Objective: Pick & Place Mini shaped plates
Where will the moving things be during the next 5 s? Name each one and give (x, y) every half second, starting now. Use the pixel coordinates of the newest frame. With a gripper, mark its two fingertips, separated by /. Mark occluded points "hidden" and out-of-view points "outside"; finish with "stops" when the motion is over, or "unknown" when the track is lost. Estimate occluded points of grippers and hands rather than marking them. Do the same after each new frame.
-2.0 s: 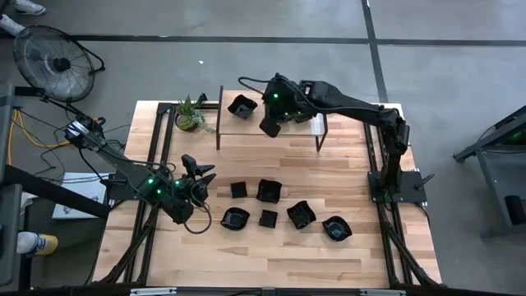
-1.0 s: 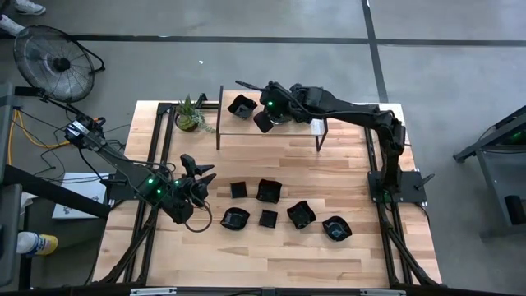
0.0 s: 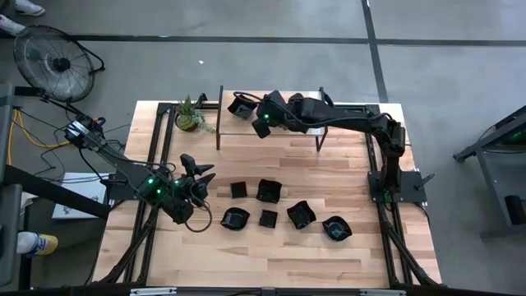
robot's left gripper: (214, 165)/(215, 173) (214, 165)/(215, 173) (213, 166)/(215, 174) (214, 163)/(216, 171) (218, 155)/(219, 163) (214, 157)/(216, 165) (214, 162)/(215, 170) stops
robot's right gripper: (272, 112)/(272, 112) (272, 112)/(274, 110) (278, 109)/(281, 106) (295, 130)/(297, 126) (306, 143)/(308, 140) (304, 163)/(305, 159) (305, 166)/(306, 162) (294, 189)/(293, 185) (283, 200)/(280, 193) (285, 199)/(279, 195) (282, 194)/(277, 190)

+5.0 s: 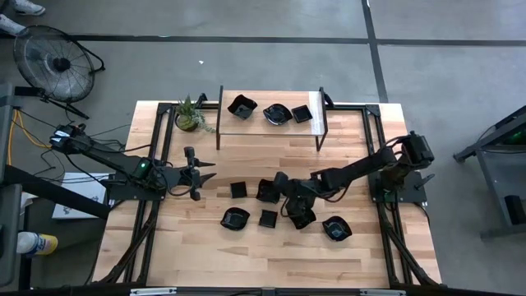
black wavy square bowl: (269, 191) (269, 191) (269, 191) (267, 190) (266, 190) (264, 189) (260, 193) (252, 197) (248, 198) stops
robot's left gripper: (215, 164)/(216, 173) (215, 165)/(216, 173) (215, 165)/(216, 173) (215, 165)/(216, 173) (215, 165)/(216, 173) (215, 165)/(216, 173) (219, 172)/(218, 180) (221, 180)/(220, 184) (230, 185)/(228, 188) (238, 192)/(236, 194) (239, 196)/(236, 198)
robot's right gripper: (282, 194)/(277, 190) (281, 190)/(276, 187) (280, 190)/(276, 187) (278, 188)/(277, 187) (278, 188)/(278, 188) (276, 187)/(276, 187) (272, 191)/(272, 191) (264, 194)/(264, 194) (259, 192)/(259, 192) (260, 195)/(260, 195) (260, 196)/(260, 196)

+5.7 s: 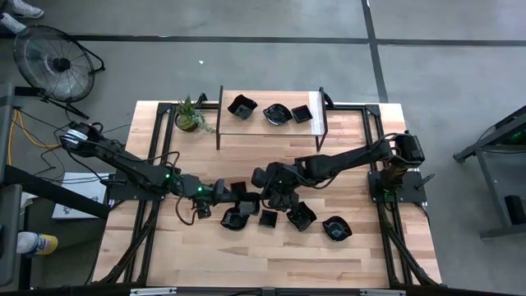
black wavy square bowl: (248, 204) (247, 206) (247, 206) (247, 206) (246, 206) (245, 205) (245, 192) (243, 151) (241, 110) (241, 97) (242, 103)
robot's left gripper: (238, 200)/(236, 201) (237, 203)/(235, 204) (236, 204)/(236, 204) (236, 206)/(236, 206) (236, 205)/(236, 205) (235, 205)/(235, 205) (237, 193)/(237, 193) (233, 151)/(233, 151) (227, 106)/(227, 106) (231, 105)/(231, 105) (233, 109)/(233, 109)
robot's right gripper: (259, 199)/(259, 199) (257, 200)/(257, 200) (257, 200)/(257, 200) (257, 200)/(257, 200) (259, 200)/(254, 197) (258, 196)/(253, 191) (271, 175)/(268, 167) (281, 177)/(279, 169) stops

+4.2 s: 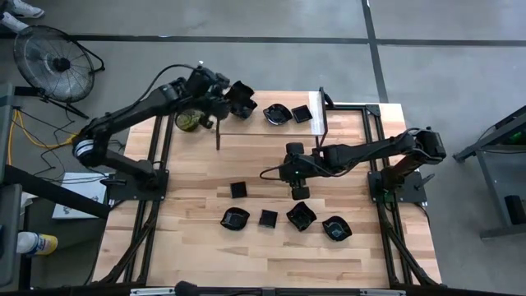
black wavy square bowl: (240, 94) (241, 100) (242, 105) stops
robot's left gripper: (229, 103)/(229, 103) (233, 108)/(233, 108) (234, 109)/(233, 111) (230, 110)/(228, 114) (220, 146)/(217, 152) (225, 180)/(223, 185) (222, 190)/(219, 193) (230, 191)/(226, 192) (233, 191)/(229, 192) stops

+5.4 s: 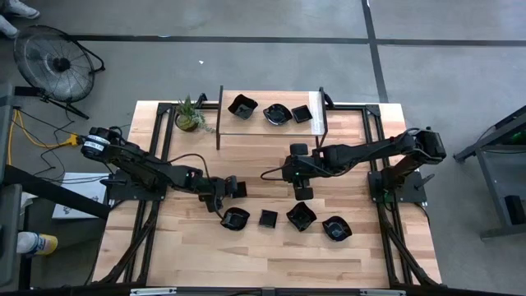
small black square dish: (238, 190) (238, 190) (245, 190) (251, 189) (254, 187) (255, 184) stops
robot's left gripper: (233, 191)/(232, 191) (233, 191)/(233, 191) (238, 190)/(238, 190) (245, 189)/(245, 189) (247, 185)/(247, 185) stops
robot's right gripper: (289, 179)/(288, 171) (289, 179)/(288, 171) (290, 179)/(290, 171) (280, 195)/(276, 188) (266, 180)/(269, 173) (263, 183)/(266, 179) (266, 180)/(269, 177) (266, 182)/(270, 178) (263, 183)/(266, 180) stops

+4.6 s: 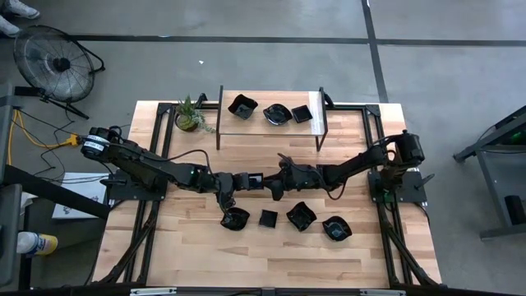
small black square dish: (256, 181) (256, 181) (256, 182) (256, 182) (256, 183) (256, 182) (271, 169) (289, 154) (302, 137) (314, 116) (305, 112)
robot's left gripper: (249, 182)/(249, 182) (249, 182)/(249, 182) (249, 182)/(249, 182) (250, 182)/(250, 182) (251, 183)/(249, 183) (250, 177)/(246, 177) (238, 174)/(233, 176) (227, 177)/(224, 181) (224, 176)/(221, 181) stops
robot's right gripper: (260, 183)/(263, 180) (260, 182)/(263, 180) (261, 182)/(262, 180) (262, 182)/(262, 182) (261, 182)/(261, 182) (262, 179)/(262, 179) (276, 166)/(276, 166) (296, 151)/(296, 151) (308, 137)/(308, 137) (324, 110)/(324, 110) (311, 108)/(311, 108)

